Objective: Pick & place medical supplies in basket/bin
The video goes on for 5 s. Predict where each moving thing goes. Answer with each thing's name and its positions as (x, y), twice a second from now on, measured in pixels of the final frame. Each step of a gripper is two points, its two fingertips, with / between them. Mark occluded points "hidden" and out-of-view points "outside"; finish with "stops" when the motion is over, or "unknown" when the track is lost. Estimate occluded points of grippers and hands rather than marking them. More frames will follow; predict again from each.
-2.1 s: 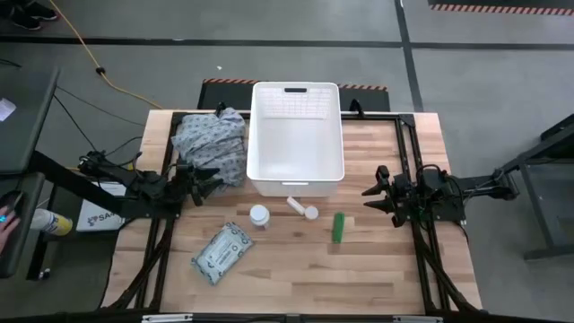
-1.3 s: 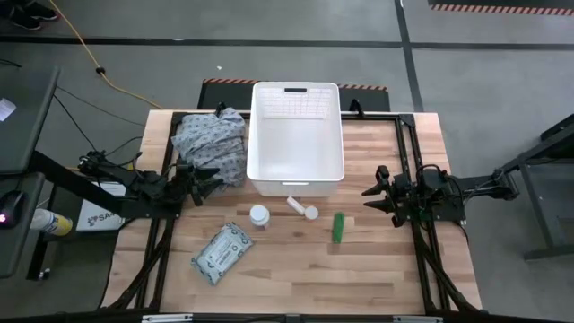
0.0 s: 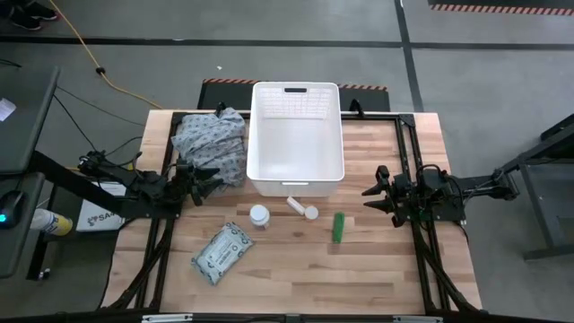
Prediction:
robot's left gripper: (220, 170)/(223, 181) (220, 169)/(218, 179) (193, 151)/(182, 166) (195, 155)/(184, 172) (222, 197)/(213, 214) (236, 223)/(232, 241) (242, 217)/(245, 236) (248, 204)/(255, 224) (250, 199)/(259, 218) (252, 201)/(262, 219) (255, 205)/(266, 222)
robot's right gripper: (364, 204)/(361, 196) (387, 189)/(382, 180) (452, 177)/(447, 165) (463, 171)/(457, 156) (467, 165)/(462, 150) (462, 167)/(455, 152) (456, 169)/(450, 154) (448, 171)/(442, 156) (446, 172)/(438, 158) (435, 176)/(427, 162) (432, 177)/(424, 164)

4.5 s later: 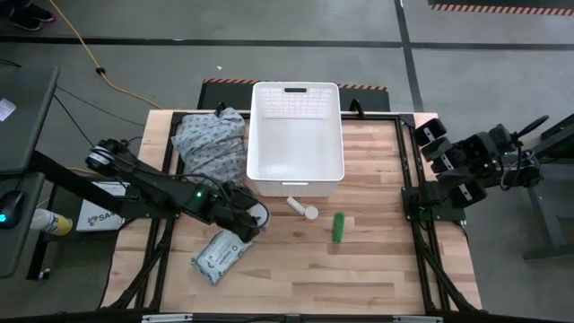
white pill bottle with label: (260, 217) (260, 217) (260, 217) (260, 217) (261, 217) (263, 218) (275, 231) (288, 186) (301, 137) (307, 108) (312, 118)
robot's left gripper: (251, 201)/(261, 219) (255, 205)/(266, 223) (257, 206)/(268, 223) (257, 206)/(267, 224) (258, 208)/(267, 221) (258, 210)/(268, 222) (270, 220)/(280, 233) (291, 203)/(299, 219) (291, 130)/(304, 148) (302, 92)/(315, 104) (306, 100)/(317, 109)
robot's right gripper: (436, 175)/(428, 162) (432, 177)/(424, 164) (431, 177)/(422, 164) (430, 178)/(422, 164) (429, 178)/(420, 165) (429, 178)/(420, 165) (429, 178)/(420, 165) (429, 178)/(420, 165) (429, 178)/(420, 165) (428, 177)/(420, 164) (423, 173)/(416, 160)

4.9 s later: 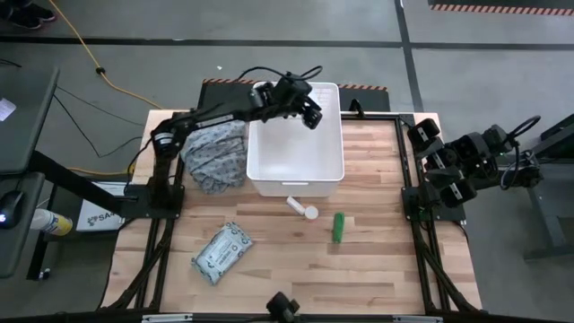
white pill bottle with label: (311, 117) (316, 127) (318, 131) stops
robot's left gripper: (305, 98)/(317, 108) (310, 104)/(322, 114) (314, 109)/(321, 115) (314, 109)/(321, 115) (311, 89)/(319, 96) (302, 84)/(308, 95) (304, 143)/(305, 160) (295, 183)/(294, 200) (292, 187)/(291, 203) stops
robot's right gripper: (423, 173)/(416, 160) (421, 169)/(414, 156) (417, 169)/(411, 157) (415, 171)/(408, 158) (413, 171)/(407, 159) (417, 178)/(409, 165) (393, 202)/(384, 193) (381, 234)/(375, 227) (368, 249)/(362, 241) (362, 248)/(353, 239) (355, 234)/(346, 225)

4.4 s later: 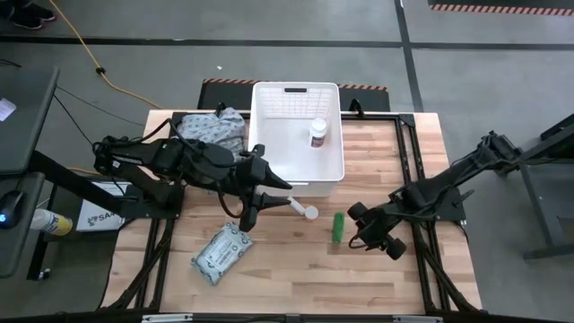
green cylindrical roll: (338, 227) (338, 227) (338, 227) (338, 227) (337, 228) (336, 228) (332, 229) (319, 224) (305, 192) (295, 159) (285, 129)
robot's left gripper: (292, 187)/(291, 203) (292, 186)/(291, 203) (292, 184)/(291, 200) (292, 183)/(291, 200) (291, 184)/(291, 200) (291, 184)/(290, 200) (291, 184)/(290, 200) (289, 185)/(289, 201) (280, 187)/(280, 203) (266, 183)/(269, 197) (263, 176)/(267, 190)
robot's right gripper: (363, 250)/(354, 241) (357, 239)/(348, 230) (349, 232)/(341, 223) (343, 233)/(334, 225) (339, 230)/(333, 224) (337, 228)/(335, 226) (331, 231)/(328, 229) (320, 227)/(318, 224) (305, 196)/(303, 193) (296, 130)/(295, 127) (284, 96)/(285, 93)

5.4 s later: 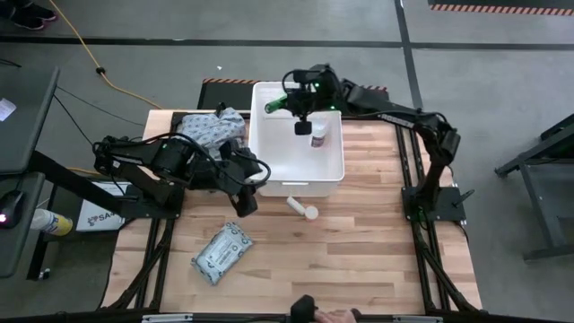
green cylindrical roll: (278, 104) (279, 115) (281, 126) (282, 135) (283, 140) (284, 144) (283, 153) stops
robot's left gripper: (261, 170)/(266, 184) (261, 168)/(266, 182) (261, 168)/(267, 182) (262, 169)/(267, 182) (262, 169)/(267, 182) (262, 169)/(267, 182) (262, 170)/(267, 184) (262, 170)/(267, 184) (262, 171)/(267, 184) (267, 189)/(273, 201) (278, 216)/(284, 229)
robot's right gripper: (279, 105)/(279, 102) (282, 122)/(282, 120) (281, 130)/(281, 128) (283, 136)/(282, 134) (284, 142)/(284, 139) (285, 145)/(284, 142) (285, 148)/(283, 142) (286, 143)/(284, 135) (284, 130)/(283, 120) (322, 143)/(321, 129) (375, 192)/(367, 179)

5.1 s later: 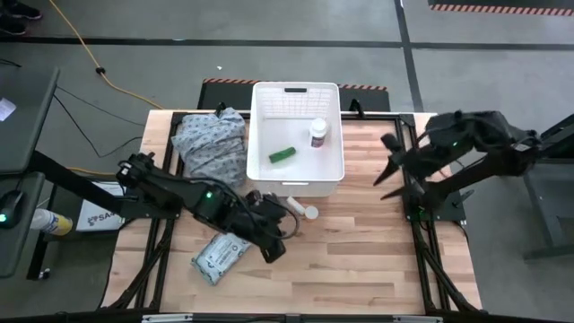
robot's left gripper: (280, 221)/(286, 234) (265, 227)/(271, 239) (233, 226)/(241, 238) (211, 239)/(218, 251) (202, 249)/(208, 262) (201, 250)/(207, 263) (200, 251)/(205, 264) (199, 251)/(205, 264) (196, 256)/(202, 269) stops
robot's right gripper: (379, 200)/(371, 189) (368, 232)/(361, 222) (347, 243)/(344, 233) (341, 246)/(342, 236) (331, 253)/(336, 242) (313, 247)/(320, 235) (302, 240)/(311, 228) (294, 245)/(303, 234) (288, 235)/(298, 227) (292, 235)/(303, 226) (298, 237)/(309, 227)

